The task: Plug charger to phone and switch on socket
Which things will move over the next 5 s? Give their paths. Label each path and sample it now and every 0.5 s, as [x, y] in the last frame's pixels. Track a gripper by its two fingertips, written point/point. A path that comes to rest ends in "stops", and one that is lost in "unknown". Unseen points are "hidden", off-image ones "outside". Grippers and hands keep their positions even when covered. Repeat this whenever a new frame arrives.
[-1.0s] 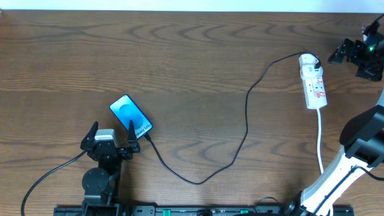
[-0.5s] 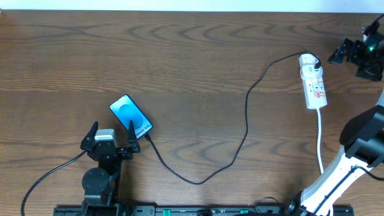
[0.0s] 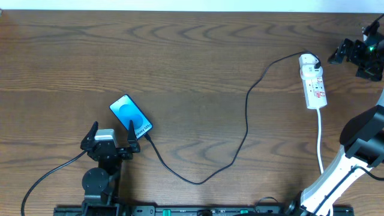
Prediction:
robot's right gripper: [333, 56]/[361, 70] [333, 56]/[361, 70] [333, 56]/[361, 70] [334, 56]/[362, 69] [345, 36]/[375, 50] [314, 56]/[341, 67] [290, 64]/[318, 70] [283, 63]/[315, 63] [284, 86]/[318, 86] [282, 109]/[316, 111] [283, 118]/[317, 119]

